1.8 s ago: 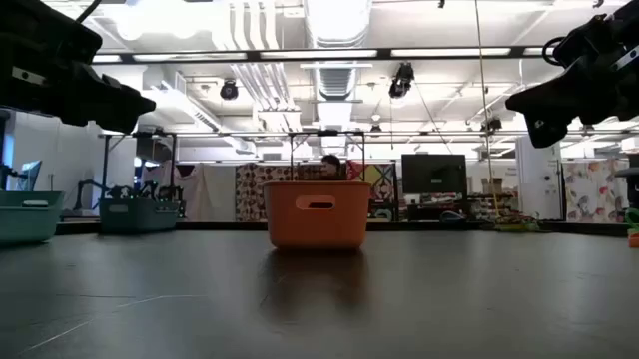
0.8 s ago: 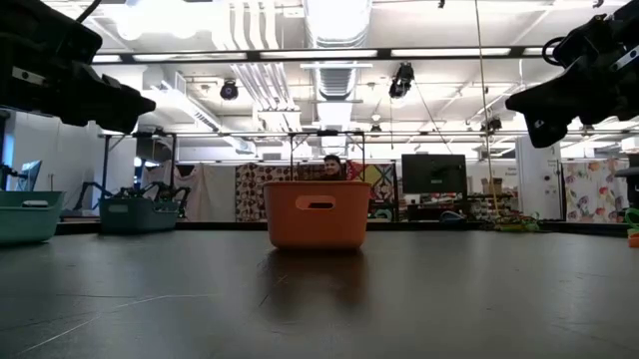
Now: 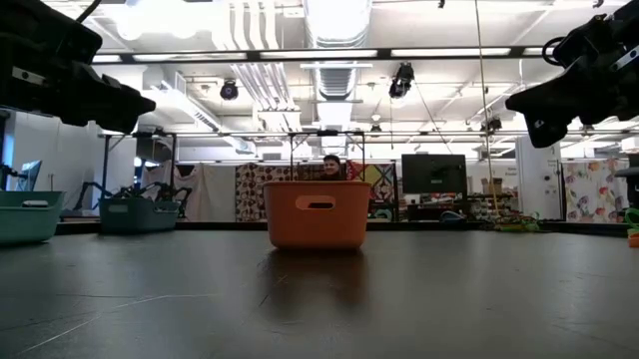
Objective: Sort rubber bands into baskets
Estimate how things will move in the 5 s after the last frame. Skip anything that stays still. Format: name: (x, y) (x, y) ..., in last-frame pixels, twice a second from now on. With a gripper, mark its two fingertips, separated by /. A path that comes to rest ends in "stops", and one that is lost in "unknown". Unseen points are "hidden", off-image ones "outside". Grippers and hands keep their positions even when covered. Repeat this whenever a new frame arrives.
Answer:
left gripper: (156, 103)/(155, 108) (156, 103)/(155, 108) (156, 103)/(155, 108) (156, 103)/(155, 108) (156, 103)/(155, 108) (156, 103)/(155, 108) (156, 103)/(155, 108) (156, 104)/(155, 109) (158, 101)/(157, 106) (163, 79)/(162, 86) (167, 57)/(168, 65)
right gripper: (505, 103)/(507, 108) (505, 103)/(507, 108) (505, 103)/(507, 108) (499, 115)/(503, 119) (494, 126)/(499, 131) (517, 148)/(522, 149) (585, 184)/(587, 178) (637, 216)/(637, 206) (637, 232)/(637, 225) (633, 235)/(636, 230) (625, 238)/(632, 236)

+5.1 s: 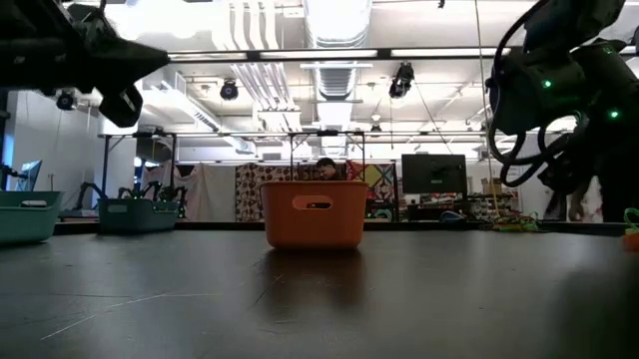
thick orange rubber band: (632, 240) (596, 199) (367, 128) (312, 191) hidden hidden hidden hidden hidden hidden hidden
thick orange rubber band: (633, 245) (626, 244) (626, 244) (626, 244) (626, 244) (626, 244) (626, 244) (626, 244) (626, 244) (626, 244) (491, 178)
left gripper: (168, 53)/(169, 61) (168, 40)/(172, 55) (157, 19)/(169, 45) (142, 11)/(156, 39) (138, 7)/(152, 36) (135, 5)/(150, 34) (133, 3)/(149, 33) (137, 2)/(153, 22) (141, 1)/(157, 11) (145, 0)/(162, 0) (129, 0)/(145, 0)
right gripper: (624, 238)/(631, 237) (615, 196)/(623, 195) (388, 139)/(394, 139) (309, 194)/(316, 194) (310, 216)/(330, 214) (397, 180)/(410, 178) (483, 144)/(489, 142) (533, 179)/(539, 176) (583, 214)/(589, 211) (633, 249)/(637, 245) (478, 174)/(484, 172)

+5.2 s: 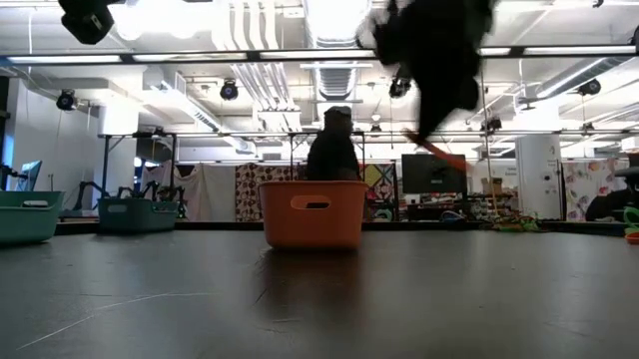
thick orange rubber band: (437, 152) (319, 177) hidden hidden hidden hidden hidden hidden hidden hidden hidden
thin orange rubber band: (633, 236) (633, 236) (633, 236) (633, 236) (633, 236) hidden hidden hidden (520, 196) (482, 212) (455, 226)
thick orange rubber band: (634, 240) (634, 240) (634, 240) (634, 240) (634, 240) (634, 240) (624, 236) (572, 216) (526, 210) (489, 226) (459, 238)
green rubber band: (633, 219) (633, 219) (633, 219) (633, 219) (633, 219) hidden hidden hidden (625, 230) stops
left gripper: (123, 0)/(138, 0) (123, 0)/(131, 6) (112, 0)/(122, 9) (117, 0)/(127, 5) (131, 0)/(143, 0) (153, 0)/(165, 0) (168, 0)/(181, 0) (161, 0)/(173, 0) (153, 0)/(164, 0) (143, 0)/(154, 0) (135, 0)/(146, 0)
right gripper: (415, 144)/(421, 143) (306, 172)/(313, 171) (310, 210)/(324, 209) (339, 179)/(356, 177) (434, 154)/(445, 151) (544, 205)/(553, 201) (622, 240)/(628, 235) (564, 209)/(572, 207) (515, 198)/(525, 198) (476, 216)/(492, 215) (450, 232)/(468, 230)

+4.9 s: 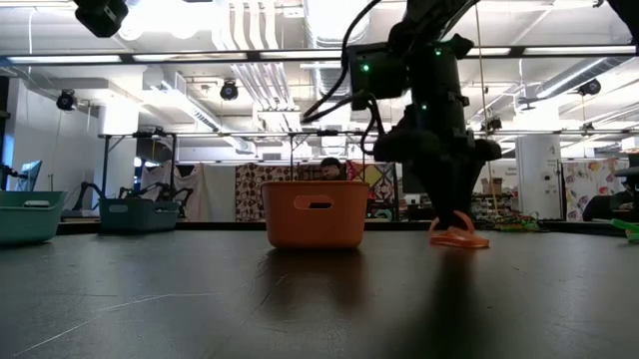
thin orange rubber band: (452, 224) (467, 232) (348, 166) hidden hidden hidden hidden hidden hidden hidden hidden
thick orange rubber band: (459, 238) (459, 238) (459, 238) (459, 238) (459, 238) (459, 238) (459, 238) (446, 206) (418, 166) (343, 122) (316, 165)
left gripper: (136, 0)/(147, 0) (132, 0)/(143, 0) (132, 0)/(143, 0) outside outside outside (156, 0)/(167, 0) (153, 0)/(164, 0) (150, 0)/(161, 0) stops
right gripper: (445, 231)/(466, 229) (466, 234)/(474, 232) (351, 152)/(357, 152) (355, 152)/(367, 153) (359, 153)/(376, 155) (386, 185)/(407, 184) (429, 237)/(452, 232) (429, 214)/(444, 211) (406, 172)/(413, 172) (336, 127)/(343, 128) (315, 172)/(324, 172)

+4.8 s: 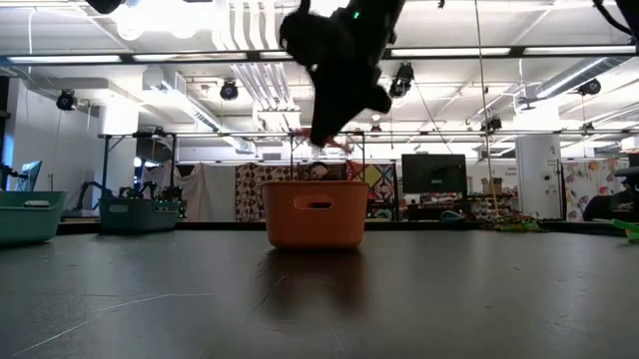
thick orange rubber band: (319, 141) (312, 200) hidden hidden hidden hidden hidden hidden hidden hidden hidden
thin orange rubber band: hidden hidden hidden hidden hidden hidden hidden hidden hidden (537, 186) (390, 142)
orange rubber band: hidden hidden hidden hidden hidden hidden hidden hidden hidden (602, 212) (596, 233)
green rubber band: (627, 229) (627, 229) (627, 229) (627, 229) (627, 229) (627, 229) (627, 229) (629, 232) (624, 233) (617, 234) (615, 235)
left gripper: (149, 0)/(160, 0) (144, 0)/(155, 0) (145, 0)/(156, 0) (168, 0)/(179, 9) (194, 3)/(203, 16) (224, 9)/(230, 19) (254, 16)/(257, 21) (237, 9)/(240, 14) (212, 4)/(215, 10) (187, 1)/(190, 8) (166, 3)/(169, 10)
right gripper: (313, 146)/(321, 147) (318, 211)/(329, 210) (301, 181)/(313, 177) (442, 139)/(450, 138) (544, 131)/(549, 130) (586, 174)/(590, 170) (629, 218)/(631, 210) (637, 234)/(637, 229) (595, 214)/(599, 211) (519, 180)/(525, 178) (378, 139)/(384, 138)

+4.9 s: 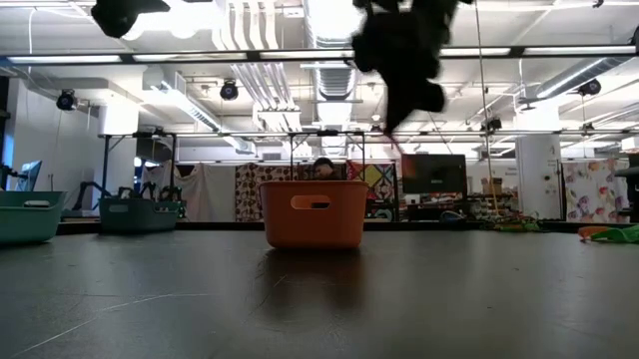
orange rubber band: (596, 233) (596, 233) (596, 233) (596, 233) (596, 233) (595, 232) (477, 192) (379, 192) (310, 201) hidden hidden
left gripper: (168, 3)/(171, 10) (161, 3)/(164, 10) (154, 3)/(157, 10) (161, 3)/(164, 9) (167, 2)/(170, 8) (169, 2)/(172, 8) (162, 0)/(165, 2) (159, 0)/(162, 0) (160, 0)/(163, 0) (175, 0)/(178, 0) (193, 0)/(196, 0)
right gripper: (385, 135)/(390, 134) (349, 156)/(361, 156) (313, 177)/(332, 177) (426, 201)/(448, 201) (539, 226)/(564, 225) (573, 239)/(584, 237) (468, 190)/(474, 189) (381, 191)/(389, 190) (321, 202)/(332, 201) (341, 170)/(357, 170) (385, 122)/(395, 129)

